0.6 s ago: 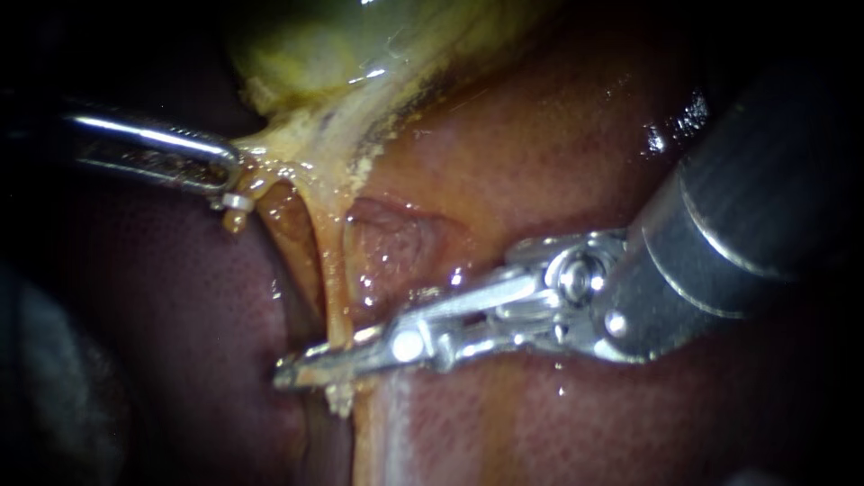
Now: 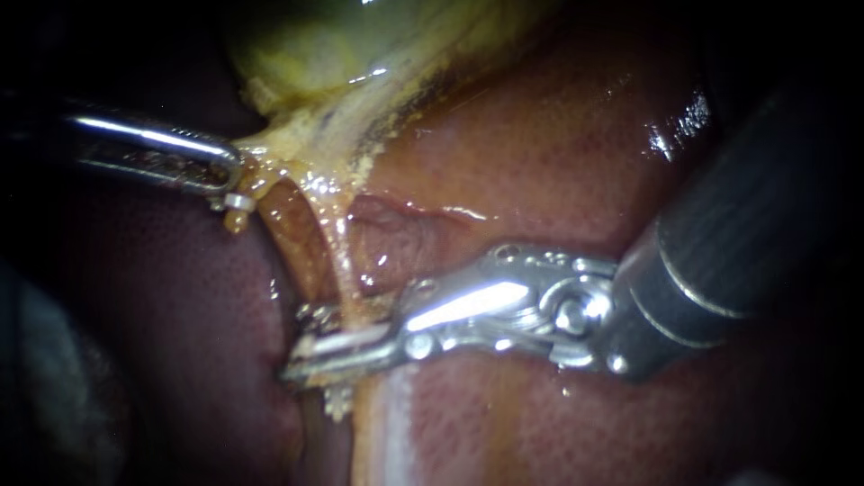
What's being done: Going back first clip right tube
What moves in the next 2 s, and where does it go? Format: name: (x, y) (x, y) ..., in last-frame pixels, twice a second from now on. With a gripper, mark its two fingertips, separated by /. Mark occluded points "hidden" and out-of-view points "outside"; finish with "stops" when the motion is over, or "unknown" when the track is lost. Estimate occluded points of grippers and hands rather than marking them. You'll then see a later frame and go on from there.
white surgical clip: (342, 342) (346, 341) (348, 340) (353, 341) (374, 346)
green gallbladder with ducts: (371, 84) (371, 84) (371, 84) (376, 86) (394, 94)
left gripper: (247, 159)/(239, 185) (246, 160)/(238, 186) (245, 160)/(237, 186) (254, 160)/(246, 186) (300, 161)/(289, 189)
right gripper: (298, 313)/(285, 375) (370, 283)/(361, 361) (447, 249)/(444, 344) (497, 238)/(497, 333) (502, 243)/(504, 339)

